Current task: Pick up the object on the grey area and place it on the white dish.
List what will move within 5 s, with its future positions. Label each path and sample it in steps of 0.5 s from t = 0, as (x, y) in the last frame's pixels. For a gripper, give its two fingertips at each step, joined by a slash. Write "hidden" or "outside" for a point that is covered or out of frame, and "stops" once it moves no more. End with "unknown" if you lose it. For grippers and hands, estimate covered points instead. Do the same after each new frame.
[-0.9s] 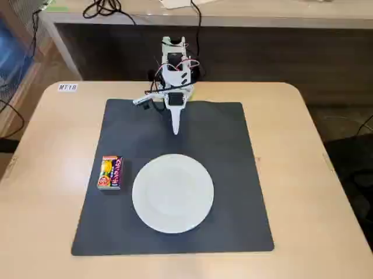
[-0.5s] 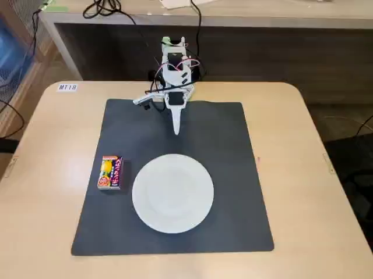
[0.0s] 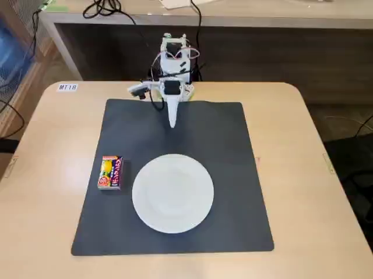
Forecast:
colorful candy box: (110, 173) (110, 173) (110, 173) (110, 173) (110, 173) (110, 173) (110, 173) (110, 173) (111, 173) (113, 173) (121, 174)
white robot gripper: (173, 127)/(173, 125) (164, 141)/(164, 138) (134, 153)/(131, 152) (127, 153)/(121, 152) (118, 159)/(109, 158) (120, 163)/(104, 162) (126, 164)/(103, 166) (127, 165)/(103, 168) (124, 168)/(103, 168) (124, 168)/(104, 168) (131, 167)/(112, 170)

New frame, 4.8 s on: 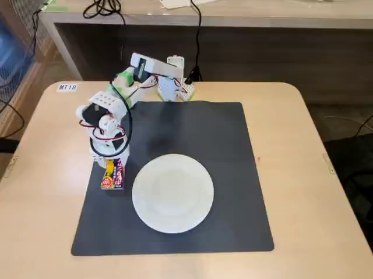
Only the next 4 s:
colorful candy box: (114, 173) (133, 176) (152, 177) (170, 178) (185, 178) stops
white robot gripper: (124, 167)/(105, 167) (141, 168)/(123, 174) (156, 174)/(142, 175) (168, 181)/(162, 173) (180, 179)/(181, 165) (186, 142)/(185, 140) (177, 128)/(176, 126) (173, 132)/(173, 130) (173, 132)/(173, 130)

